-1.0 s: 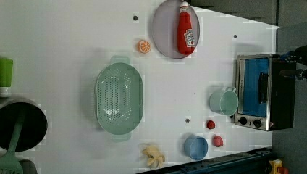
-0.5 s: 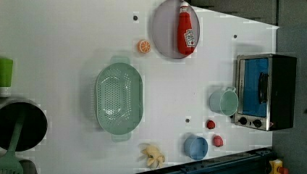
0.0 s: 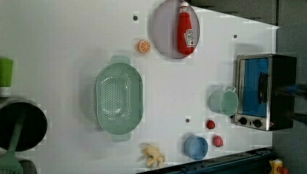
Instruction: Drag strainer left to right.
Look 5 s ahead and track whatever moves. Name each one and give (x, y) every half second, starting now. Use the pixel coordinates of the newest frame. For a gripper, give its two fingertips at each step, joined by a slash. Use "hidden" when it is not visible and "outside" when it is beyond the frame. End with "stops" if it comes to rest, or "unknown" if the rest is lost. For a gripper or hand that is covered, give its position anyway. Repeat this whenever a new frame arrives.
green oval strainer: (119, 99) (119, 99) (119, 99) (121, 98) (130, 97) (142, 92) (165, 93) (179, 93) (192, 93) (203, 93) (203, 93)
black two-finger gripper: (273, 90)/(284, 114) (165, 94)/(181, 117) (130, 93)/(139, 118) (122, 87)/(126, 110) (131, 87)/(134, 108) (149, 81)/(151, 103) (170, 83)/(171, 104) (183, 83)/(184, 103) (196, 83)/(197, 102) (212, 82)/(214, 102) (242, 79)/(247, 100)

